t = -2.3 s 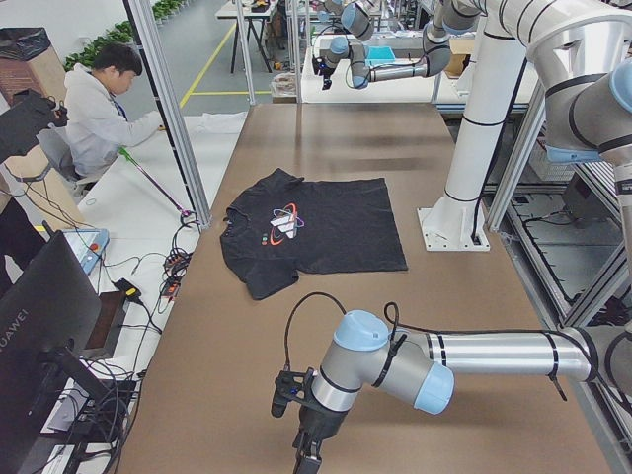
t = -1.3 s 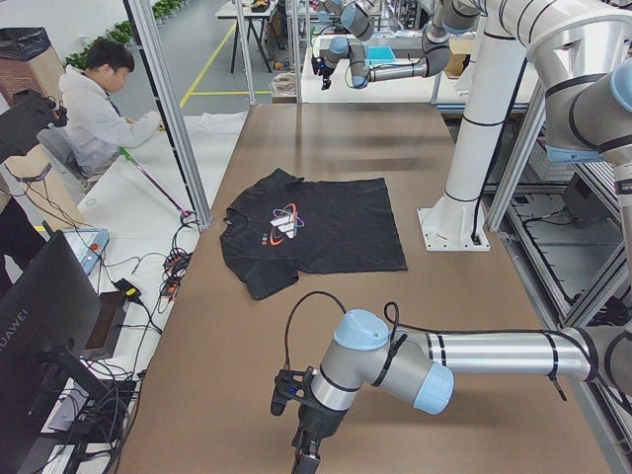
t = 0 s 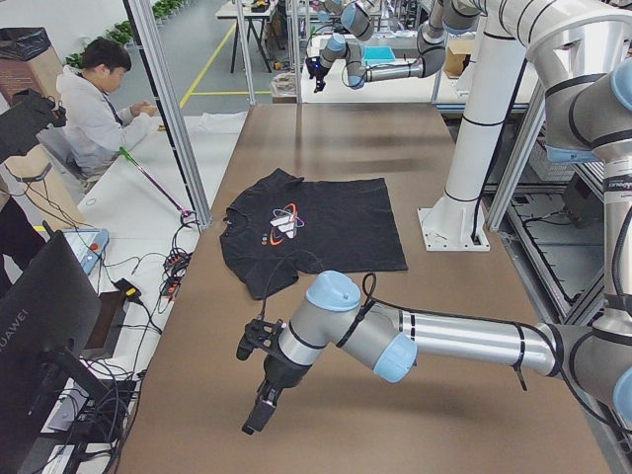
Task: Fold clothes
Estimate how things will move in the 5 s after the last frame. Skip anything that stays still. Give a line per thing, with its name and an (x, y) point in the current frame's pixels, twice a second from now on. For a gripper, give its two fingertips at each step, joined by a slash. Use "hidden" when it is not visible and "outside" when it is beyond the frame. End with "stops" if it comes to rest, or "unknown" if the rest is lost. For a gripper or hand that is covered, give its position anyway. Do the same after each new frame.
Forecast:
left gripper: (246, 434)/(250, 430) (240, 398)/(241, 394) (233, 363)/(233, 358) (229, 331)/(226, 325) (236, 321)/(232, 315) (242, 311)/(238, 305) (249, 301)/(244, 295) (250, 292)/(245, 287) (250, 284)/(247, 279) (251, 275)/(248, 271) (264, 243)/(262, 239)
right gripper: (315, 93)/(321, 92) (306, 106)/(312, 105) (297, 118)/(303, 117) (289, 130)/(295, 129) (290, 138)/(296, 136) (291, 145)/(297, 143) (292, 152)/(298, 150) stops

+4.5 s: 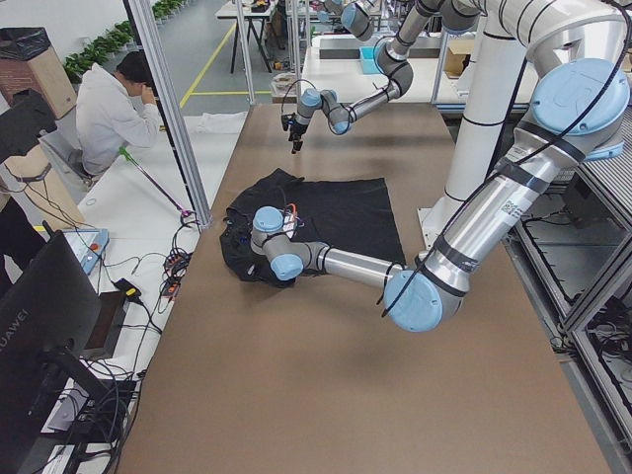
left gripper: (251, 275)/(248, 271) (265, 241)/(263, 237) (275, 218)/(273, 215) (276, 218)/(274, 215) (278, 218)/(275, 214) (280, 218)/(276, 214) (282, 217)/(276, 213) (283, 216)/(276, 212) (283, 216)/(276, 212) (283, 217)/(276, 213) (279, 224)/(273, 219)
right gripper: (292, 154)/(298, 152) (293, 155)/(299, 153) (293, 156)/(299, 154) (293, 157)/(299, 155) (293, 158)/(299, 156) (290, 161)/(296, 160) (283, 167)/(288, 166) (279, 169)/(283, 169) (278, 170)/(281, 170) (276, 172)/(279, 172) (271, 181)/(274, 181)

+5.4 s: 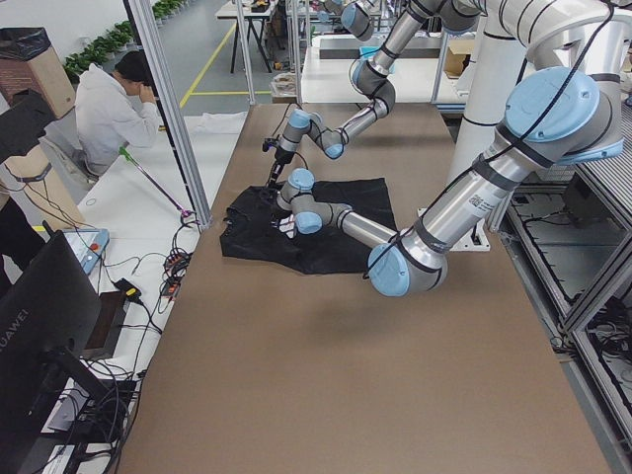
left gripper: (276, 228)/(272, 223) (276, 228)/(272, 223) (276, 227)/(271, 222) (294, 235)/(289, 230) (316, 244)/(311, 239) (348, 251)/(343, 247) (391, 257)/(386, 252) (402, 268)/(397, 263) (412, 276)/(407, 271) (409, 273)/(406, 269) (408, 270)/(406, 268)
right gripper: (268, 188)/(271, 189) (275, 193)/(278, 194) (275, 196)/(279, 197) (292, 193)/(297, 193) (312, 188)/(316, 188) (335, 184)/(340, 184) (362, 180)/(367, 180) (369, 174)/(374, 175) (375, 170)/(380, 171) stops

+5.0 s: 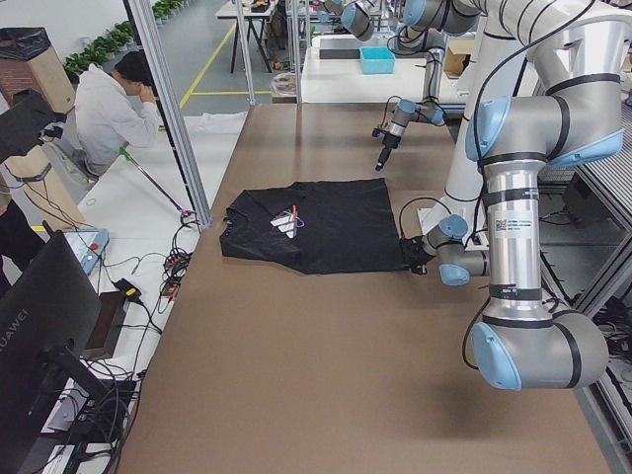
left gripper: (408, 270)/(406, 268) (408, 268)/(406, 266) (408, 267)/(406, 265) (408, 266)/(406, 264) (408, 265)/(406, 263) (407, 260)/(405, 258) (399, 248)/(396, 246) (390, 236)/(387, 234) (382, 223)/(378, 221) (379, 221)/(375, 219) (376, 220)/(372, 218)
right gripper: (375, 170)/(380, 171) (377, 173)/(382, 174) (379, 177)/(383, 178) (382, 179)/(385, 179) (382, 178)/(384, 179) (382, 176)/(384, 177) (382, 169)/(384, 170) (382, 162)/(385, 163) (382, 156)/(385, 157) (383, 152)/(386, 153) (385, 150)/(388, 151)

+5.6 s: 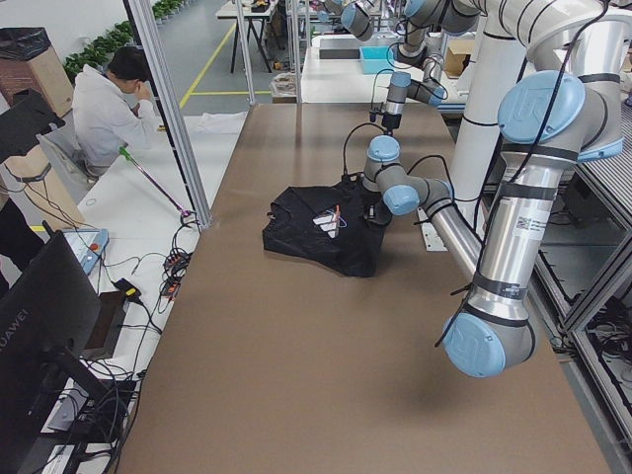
black printed T-shirt: (331, 223) (325, 225) (318, 226) (313, 227) stops
left gripper: (373, 219)/(369, 217) (343, 221)/(339, 219) (312, 223)/(308, 221) (285, 227)/(281, 225) (279, 238)/(274, 236) (281, 251)/(275, 248) (304, 269)/(299, 266) (321, 281)/(317, 278) (328, 282)/(325, 279) (336, 284)/(333, 281) (333, 284)/(330, 281)
right gripper: (386, 146)/(389, 147) (365, 149)/(368, 150) (343, 152)/(346, 153) (324, 156)/(327, 156) (318, 164)/(321, 164) (313, 171)/(316, 171) stops

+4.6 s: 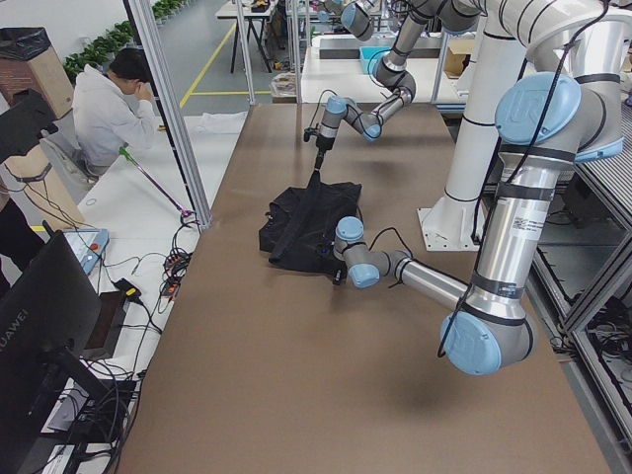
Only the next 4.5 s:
black printed T-shirt: (312, 229) (310, 230) (308, 231) (298, 232) (284, 234) (279, 235) stops
left gripper: (338, 284)/(335, 281) (332, 284)/(329, 281) (325, 284)/(322, 281) (292, 276)/(290, 274) (243, 264)/(240, 261) (229, 260)/(226, 256) (231, 258)/(226, 254) (232, 257)/(226, 253) stops
right gripper: (315, 170)/(318, 170) (314, 172)/(318, 172) (313, 173)/(318, 174) (313, 174)/(318, 175) (313, 174)/(318, 175) (314, 180)/(319, 181) (316, 189)/(321, 190) (318, 197)/(323, 198) (317, 200)/(322, 201) (317, 203)/(322, 204)

